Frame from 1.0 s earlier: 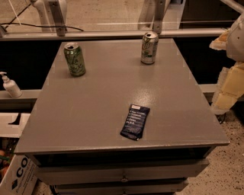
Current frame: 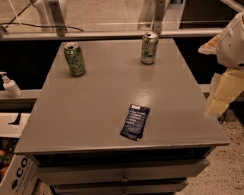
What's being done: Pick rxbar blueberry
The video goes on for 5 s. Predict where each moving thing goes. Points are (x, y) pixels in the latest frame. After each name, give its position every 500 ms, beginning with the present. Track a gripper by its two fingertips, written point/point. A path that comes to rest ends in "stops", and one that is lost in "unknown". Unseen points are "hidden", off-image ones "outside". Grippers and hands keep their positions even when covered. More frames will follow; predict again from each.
robot gripper: (199, 51)/(208, 117) (176, 64)/(195, 131) (152, 74)/(183, 140) (147, 75)/(182, 139) (133, 81)/(172, 137) (118, 89)/(162, 135) (111, 94)/(159, 133) (111, 95)/(160, 129) (112, 95)/(162, 128) (114, 99)/(160, 128) (118, 106)/(153, 129)

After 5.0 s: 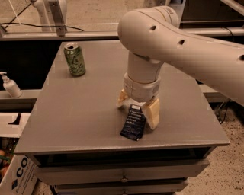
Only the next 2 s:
dark blue RXBAR blueberry bar: (135, 122) (133, 121) (130, 117) (125, 112) (120, 107)
robot gripper: (118, 106)/(153, 129) (125, 110)/(146, 125) (126, 108)/(141, 120) (123, 102)/(137, 115) (120, 97)/(133, 110)

